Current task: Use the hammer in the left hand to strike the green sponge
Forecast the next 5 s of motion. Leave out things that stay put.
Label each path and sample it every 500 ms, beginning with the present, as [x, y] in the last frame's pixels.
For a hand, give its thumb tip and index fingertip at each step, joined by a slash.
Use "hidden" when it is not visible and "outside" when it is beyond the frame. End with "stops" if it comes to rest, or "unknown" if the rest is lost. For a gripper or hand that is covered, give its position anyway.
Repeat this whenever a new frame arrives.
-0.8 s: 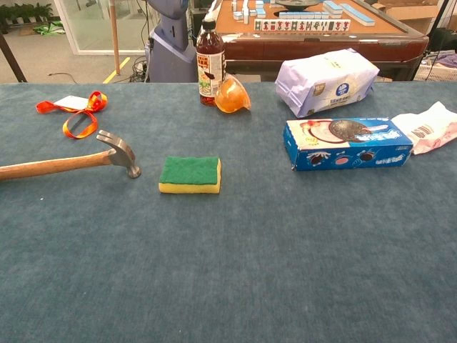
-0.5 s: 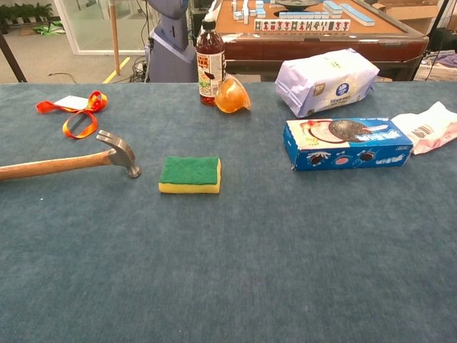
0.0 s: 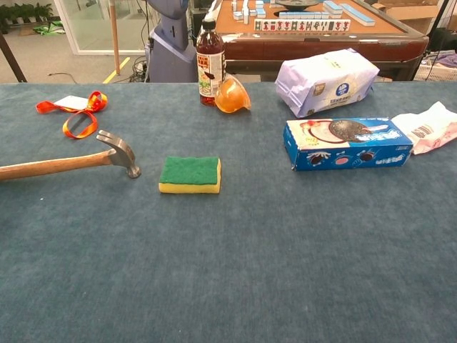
claw hammer with wooden handle: [69, 162] [69, 162] [69, 162] [69, 162] [69, 162] [69, 162] [69, 162] [69, 158] [76, 141] [93, 113] [115, 94]
left robot hand: outside [44, 141]/[69, 109] [56, 158]/[77, 133] [68, 172]/[85, 153] [77, 173]/[90, 155] [80, 172]/[91, 155] [83, 168]/[89, 155] [86, 160]/[87, 151] [96, 143]/[96, 138] [115, 118]/[120, 114] [141, 103]/[149, 97]

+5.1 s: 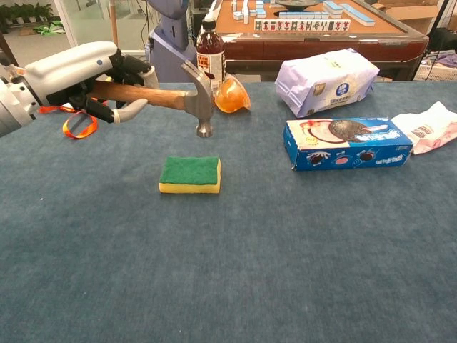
claw hammer with wooden handle: [120, 92] [113, 107] [109, 119] [103, 118] [101, 106] [103, 125] [96, 105] [104, 137] [82, 112] [73, 127] [83, 163]
left robot hand: [146, 101]/[154, 96] [141, 119]/[148, 114] [138, 132]/[145, 128] [135, 131]/[141, 126] [133, 118]/[140, 112] [135, 137]/[142, 132] [128, 115]/[135, 109] [136, 149]/[143, 144] [110, 120]/[115, 114] [98, 132]/[101, 127] [91, 130]/[102, 88]

